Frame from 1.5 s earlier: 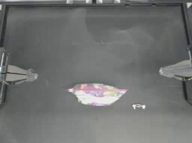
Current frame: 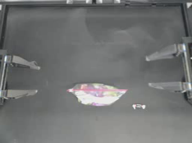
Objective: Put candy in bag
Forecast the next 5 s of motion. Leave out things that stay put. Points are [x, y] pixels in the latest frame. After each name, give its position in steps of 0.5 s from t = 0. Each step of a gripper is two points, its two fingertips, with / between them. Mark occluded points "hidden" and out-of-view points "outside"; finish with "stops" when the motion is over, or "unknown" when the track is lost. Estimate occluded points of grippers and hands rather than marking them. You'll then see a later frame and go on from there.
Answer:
left gripper: [40, 68]/[37, 91] [40, 69]/[38, 92] [40, 70]/[38, 92] [40, 70]/[38, 92] [41, 71]/[39, 92] stops
right gripper: [146, 59]/[149, 84] [128, 61]/[129, 86] [109, 63]/[110, 88] [90, 64]/[90, 89] [78, 74]/[79, 97] [70, 82]/[72, 100] [69, 84]/[70, 98] [69, 85]/[70, 96] [69, 87]/[70, 95] [69, 88]/[70, 93] [70, 89]/[70, 92]

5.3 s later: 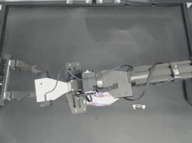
left gripper: [41, 72]/[39, 93] [41, 72]/[39, 93] [41, 72]/[39, 93] [41, 72]/[39, 93] [46, 73]/[44, 94] [50, 74]/[48, 94] [58, 76]/[57, 95] [67, 77]/[65, 97] [74, 78]/[73, 98] [78, 79]/[76, 99] [80, 81]/[78, 98]
right gripper: [70, 89]/[70, 92] [70, 89]/[70, 92] [70, 89]/[70, 92] [70, 89]/[70, 92] [72, 89]/[73, 91] [75, 88]/[75, 90] [77, 88]/[77, 90] [80, 88]/[80, 90] [81, 87]/[82, 90] stops

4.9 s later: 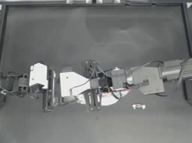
left gripper: [80, 80]/[78, 99] [80, 83]/[79, 95] [80, 86]/[79, 92] [79, 87]/[79, 90] [79, 88]/[79, 90] stops
right gripper: [81, 87]/[82, 90] [82, 88]/[82, 90] [82, 88]/[82, 90] [82, 88]/[82, 90] [82, 88]/[82, 90] [84, 87]/[84, 89] [88, 87]/[88, 89] [91, 87]/[91, 89] [94, 87]/[94, 89] [99, 87]/[99, 89] [106, 87]/[105, 89]

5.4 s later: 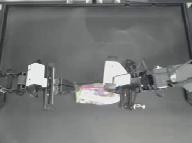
clear zip bag with pink seal: [100, 94] [101, 94] [101, 93] [102, 93] [101, 93] [101, 93] [101, 92] [99, 89] [98, 86] stops
left gripper: [79, 87]/[79, 88] [79, 87]/[79, 88] [78, 87]/[78, 89] [78, 87]/[78, 89] [76, 87]/[76, 89] [75, 87]/[75, 89] [75, 87]/[75, 89] [74, 85]/[74, 87] [75, 82]/[75, 84] [76, 81]/[76, 82] [77, 81]/[77, 82]
right gripper: [111, 87]/[111, 89] [116, 86]/[115, 88] [120, 86]/[120, 88] [124, 86]/[124, 88] [128, 86]/[128, 88] [131, 86]/[130, 88] [130, 85]/[129, 87] [126, 82]/[126, 84] [123, 81]/[122, 83] [120, 78]/[120, 80] [118, 81]/[118, 83]

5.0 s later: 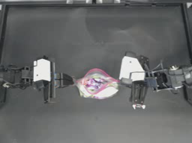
left gripper: [77, 81]/[77, 82] [79, 81]/[79, 83] [81, 82]/[81, 84] [82, 82]/[82, 84] stops
right gripper: [118, 81]/[118, 83] [118, 81]/[118, 84] [116, 82]/[116, 84] [115, 83]/[115, 85] [118, 81]/[118, 87] [122, 78]/[120, 90] [128, 78]/[126, 93] [139, 80]/[136, 98] [145, 83]/[142, 103] [142, 92]/[140, 110] [136, 98]/[136, 113]

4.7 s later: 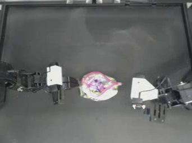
white wrapped candy: [139, 106] [139, 106] [139, 106] [139, 106] [138, 107] [138, 107] [127, 89] [113, 82] [103, 80] [98, 83] hidden
right gripper: [139, 96]/[138, 113] [135, 100]/[135, 113] [135, 102]/[135, 111] [135, 104]/[135, 110] [135, 105]/[135, 109] [135, 106]/[135, 108] [125, 88]/[125, 90] [111, 80]/[111, 82] [101, 79]/[101, 81] [97, 82]/[97, 84] [97, 82]/[96, 88]

